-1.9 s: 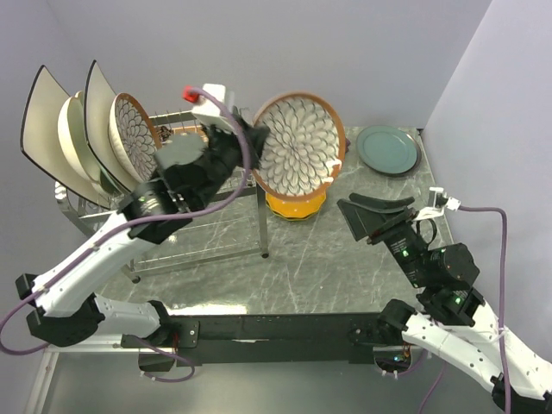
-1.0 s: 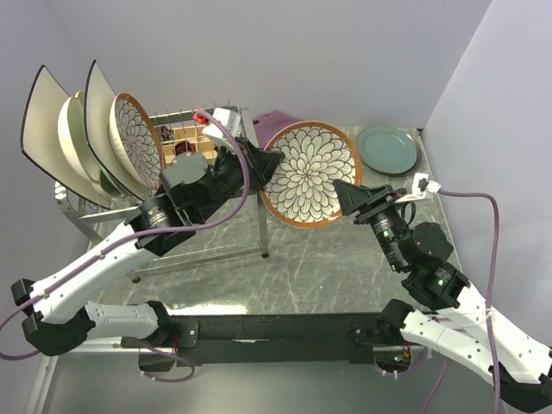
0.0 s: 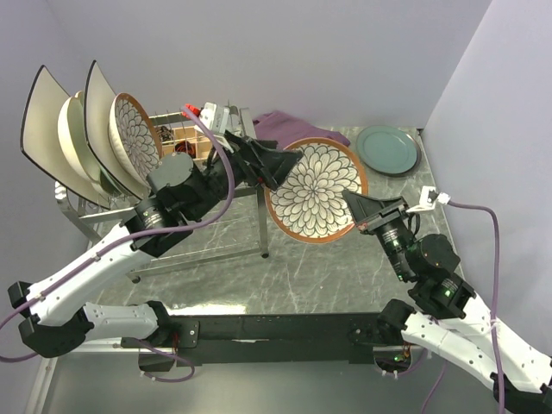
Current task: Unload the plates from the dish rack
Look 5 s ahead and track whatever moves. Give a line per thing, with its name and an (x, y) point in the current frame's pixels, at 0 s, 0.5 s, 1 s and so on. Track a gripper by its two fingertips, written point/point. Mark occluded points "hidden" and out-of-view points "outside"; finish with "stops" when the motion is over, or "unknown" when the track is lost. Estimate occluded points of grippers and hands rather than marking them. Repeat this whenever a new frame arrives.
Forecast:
flower-patterned plate with brown rim: (316, 190) (347, 181) (366, 187) (375, 203) (371, 203) (365, 200) (360, 198) stops
robot's left gripper: (276, 143)/(300, 152) (258, 138)/(288, 148) (238, 164)/(267, 171) (229, 169)/(257, 177) (213, 169)/(238, 177) (206, 168)/(232, 174) (178, 142)/(209, 141) (123, 114)/(163, 101) (115, 122)/(156, 112) (120, 132)/(157, 124) (110, 140)/(144, 133)
robot's right gripper: (347, 190)/(347, 190) (386, 188)/(387, 189) (397, 180)/(398, 181) (401, 210)/(402, 211) (383, 212)/(384, 213) (379, 199)/(383, 210) (391, 193)/(398, 210) (340, 176)/(354, 183) (324, 191)/(339, 195) (329, 189)/(345, 193) (331, 189)/(347, 193)

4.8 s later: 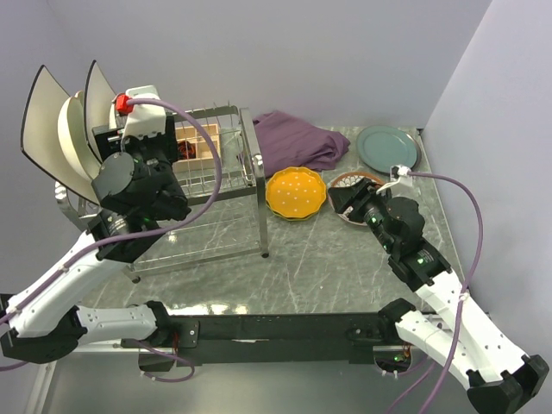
flower-patterned plate with brown rim: (136, 141) (137, 141) (136, 138) (137, 137) (139, 135) (141, 127) (141, 117) (148, 117) (141, 108) (133, 97) (195, 80)
robot's left gripper: (109, 137)/(146, 130) (117, 141)/(152, 136) (102, 135)/(135, 129) (116, 133)/(125, 132) (117, 130)/(120, 130) (124, 117)/(127, 116) (126, 108)/(129, 108) (129, 108)/(131, 108) (129, 105)/(131, 105) (114, 92)/(117, 92) (145, 72)/(148, 71)

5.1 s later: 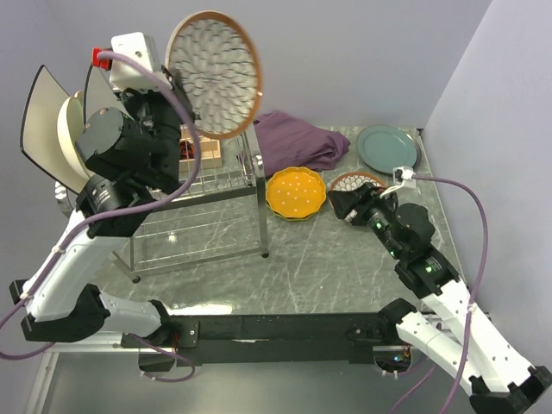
flower-patterned plate with brown rim: (214, 75) (305, 153) (311, 190) (313, 193) (316, 191) (327, 181) (364, 161) (368, 184) (363, 194) stops
robot's left gripper: (172, 71)/(175, 70) (272, 135)/(274, 135) (281, 170)/(283, 171) (282, 170)/(284, 171) (282, 165)/(294, 170) (272, 147)/(298, 160) (247, 154)/(271, 173) (196, 173)/(218, 193) (183, 182)/(205, 201) (181, 181)/(203, 199) (177, 179)/(202, 193)
robot's right gripper: (330, 192)/(346, 193) (351, 206)/(362, 194) (346, 186)/(360, 187) (340, 187)/(346, 187) (342, 189)/(342, 189) (353, 189)/(354, 190) (393, 164)/(393, 165) (390, 200)/(391, 201) (384, 204)/(385, 205) (384, 196)/(388, 206) (392, 203)/(396, 210)

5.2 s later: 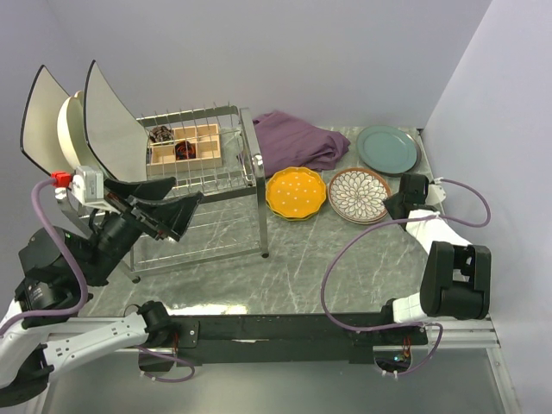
square white plate with black rim: (116, 134) (116, 134) (116, 134) (116, 134) (116, 134) (116, 133) (117, 133) (123, 131) (127, 130) stops
robot's left gripper: (176, 178)/(201, 191) (135, 116)/(175, 115) (76, 112)/(129, 101) (75, 128)/(124, 116) (85, 143)/(127, 133) (96, 141)/(119, 134) (97, 140)/(118, 134) (108, 139)/(127, 135) (114, 139)/(130, 135) (120, 138)/(123, 138) (124, 136)/(124, 136)
robot's right gripper: (389, 203)/(393, 210) (357, 166)/(372, 178) (337, 185)/(354, 193) (337, 185)/(354, 192) (338, 185)/(355, 192) (339, 185)/(357, 191) stops

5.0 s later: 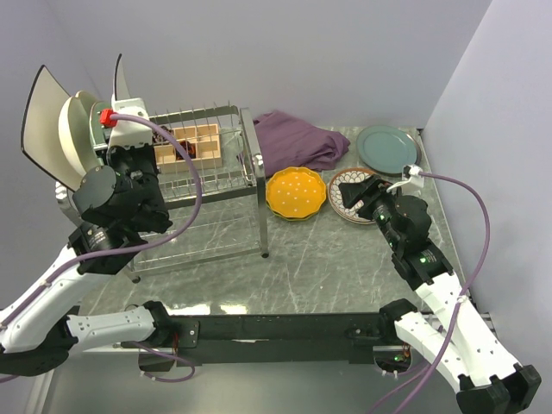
square white plate with black rim: (130, 129) (133, 126) (131, 120) (124, 112) (123, 109) (120, 108) (118, 107) (118, 107) (117, 107) (117, 102) (120, 95)
robot's left gripper: (124, 136)/(124, 136) (126, 131)/(127, 131) (119, 125)/(119, 125) (113, 116)/(114, 116) (110, 113)/(111, 113) (110, 112)/(110, 111) (106, 111)/(106, 111) (107, 110)/(108, 110) (106, 110)/(107, 110) (105, 104)/(106, 104) (107, 98)/(107, 98)

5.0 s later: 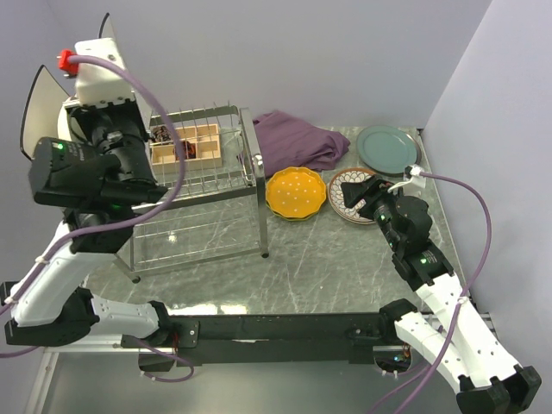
square white plate with black rim: (120, 95) (154, 90) (269, 103) (302, 133) (328, 155) (328, 148) (341, 173) (355, 178) (368, 183) (349, 219) (329, 254)
robot's left gripper: (106, 97)/(106, 97) (93, 88)/(94, 88) (235, 102)/(235, 102) (296, 146)/(296, 146) (291, 144)/(292, 144) (288, 141)/(288, 141) (300, 163)/(300, 163) (294, 166)/(307, 168) (270, 151)/(293, 158) (244, 161)/(267, 175) (226, 180)/(245, 195)
robot's right gripper: (344, 183)/(362, 190) (342, 184)/(361, 190) (340, 189)/(351, 185) (354, 192)/(355, 187) (358, 189)/(357, 189) (354, 189)/(353, 190) (350, 188)/(349, 188) (358, 197)/(356, 197) (375, 198)/(375, 200) (357, 229)/(359, 231) (339, 265)/(341, 266)

